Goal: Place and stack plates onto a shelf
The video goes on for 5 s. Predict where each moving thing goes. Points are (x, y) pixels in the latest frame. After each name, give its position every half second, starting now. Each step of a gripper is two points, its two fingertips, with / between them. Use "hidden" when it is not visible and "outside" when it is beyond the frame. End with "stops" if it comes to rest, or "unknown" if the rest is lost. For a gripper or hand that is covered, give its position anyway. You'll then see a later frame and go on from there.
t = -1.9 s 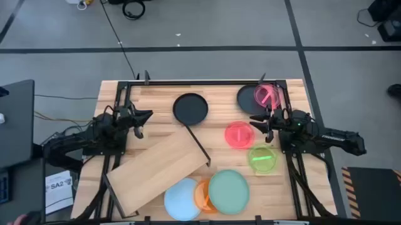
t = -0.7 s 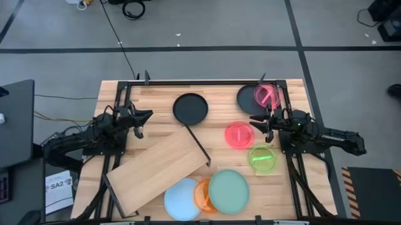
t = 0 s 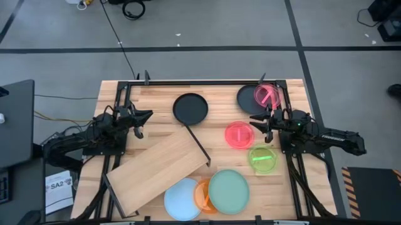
robot's right gripper: (249, 122)/(250, 117) (250, 117)/(251, 113) (257, 101)/(260, 97) (260, 97)/(263, 94) (260, 90)/(266, 88) (253, 85)/(259, 83) (248, 92)/(254, 90) (250, 96)/(256, 93) (251, 99)/(257, 96) stops

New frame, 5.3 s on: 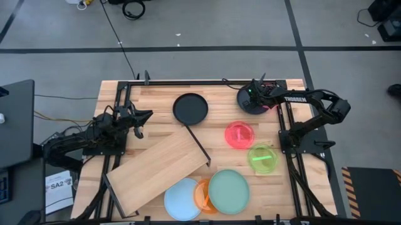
translucent pink plate: (267, 96) (265, 95) (265, 95) (264, 94) (258, 89) (243, 79) (228, 79) (222, 81) (216, 82) stops
robot's left gripper: (153, 111)/(153, 113) (153, 111)/(153, 113) (153, 111)/(153, 113) (153, 111)/(153, 113) (153, 111)/(153, 113) (152, 110)/(153, 111) (149, 106)/(149, 107) (157, 98)/(158, 98) (173, 79)/(174, 79) (182, 69)/(186, 70) (188, 76)/(193, 77)
robot's right gripper: (254, 100)/(256, 99) (255, 100)/(255, 100) (254, 100)/(254, 100) (254, 100)/(254, 100) (250, 91)/(250, 91) (237, 83)/(237, 83) (227, 91)/(227, 91) (220, 94)/(220, 94) (219, 98)/(219, 98) stops

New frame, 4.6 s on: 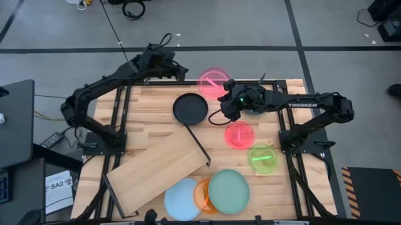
translucent pink plate: (214, 83) (214, 83) (214, 83) (213, 82) (213, 81) (213, 81) (213, 81) (212, 83) (211, 82) (207, 78) (196, 79)
robot's left gripper: (183, 69)/(188, 71) (190, 77)/(194, 79) (195, 82)/(200, 84) (195, 81)/(199, 83) (195, 81)/(198, 82) (196, 81)/(197, 82) (197, 81)/(197, 81) (196, 81)/(197, 81) (194, 78)/(195, 78) (191, 73)/(191, 73) (180, 70)/(180, 71)
robot's right gripper: (218, 99)/(218, 99) (218, 99)/(218, 99) (218, 99)/(218, 99) (216, 97)/(216, 97) (216, 97)/(216, 97) (216, 97)/(216, 97) (215, 97)/(215, 96) (215, 101)/(214, 95) (212, 101)/(212, 95) (213, 103)/(213, 96) (219, 107)/(219, 101)

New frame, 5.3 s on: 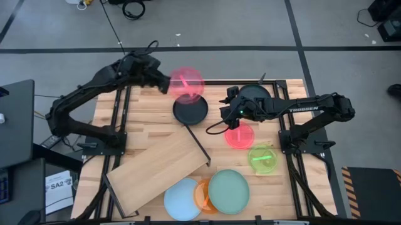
translucent pink plate: (186, 86) (170, 115) (154, 144) (137, 173) (132, 179) stops
robot's left gripper: (169, 80)/(169, 80) (153, 113)/(153, 113) (140, 141)/(140, 141) (130, 156)/(130, 156) (125, 163)/(125, 163) (126, 162)/(126, 163) (127, 160)/(127, 161) (127, 160)/(128, 161) (128, 156)/(130, 161) (138, 140)/(141, 146) (151, 123)/(154, 129)
robot's right gripper: (220, 108)/(220, 102) (221, 105)/(221, 98) (222, 101)/(222, 94) (223, 99)/(223, 92) (223, 99)/(223, 92) (223, 99)/(223, 92) (223, 99)/(223, 92) (223, 99)/(223, 92) (223, 99)/(223, 92) (223, 98)/(224, 91) (231, 86)/(234, 80)

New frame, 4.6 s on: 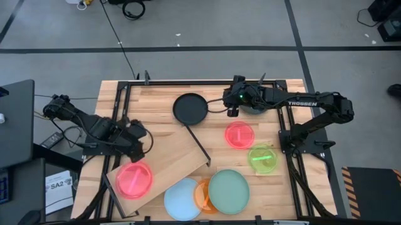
robot's left gripper: (141, 136)/(144, 142) (153, 120)/(156, 126) (155, 113)/(158, 119) stops
robot's right gripper: (224, 96)/(225, 89) (234, 83)/(238, 78) (249, 75)/(254, 71) (261, 76)/(265, 73) (260, 77)/(265, 74) (260, 82)/(264, 79) (257, 92)/(261, 88) (258, 91)/(262, 88) (259, 87)/(262, 83) stops

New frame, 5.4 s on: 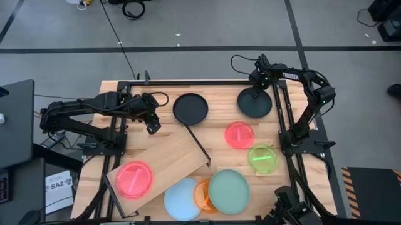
dark blue-grey plate: (254, 103) (254, 103) (250, 101) (247, 99) (243, 89) (233, 74) (216, 78) (202, 100) (194, 119) (187, 134) (181, 144)
robot's left gripper: (155, 113)/(159, 118) (155, 113)/(159, 118) (155, 113)/(159, 118) (156, 113)/(160, 118) (156, 113)/(160, 118) (156, 113)/(160, 118) (156, 113)/(160, 118) (152, 107)/(157, 112) (147, 99)/(152, 102) (145, 95)/(150, 98) (145, 95)/(150, 98)
robot's right gripper: (254, 92)/(257, 89) (255, 92)/(258, 88) (256, 90)/(257, 89) (256, 89)/(257, 89) (253, 78)/(253, 78) (248, 61)/(248, 61) (226, 62)/(226, 62) (208, 85)/(208, 85) (199, 99)/(199, 99) (190, 111)/(190, 111) (183, 121)/(183, 121)

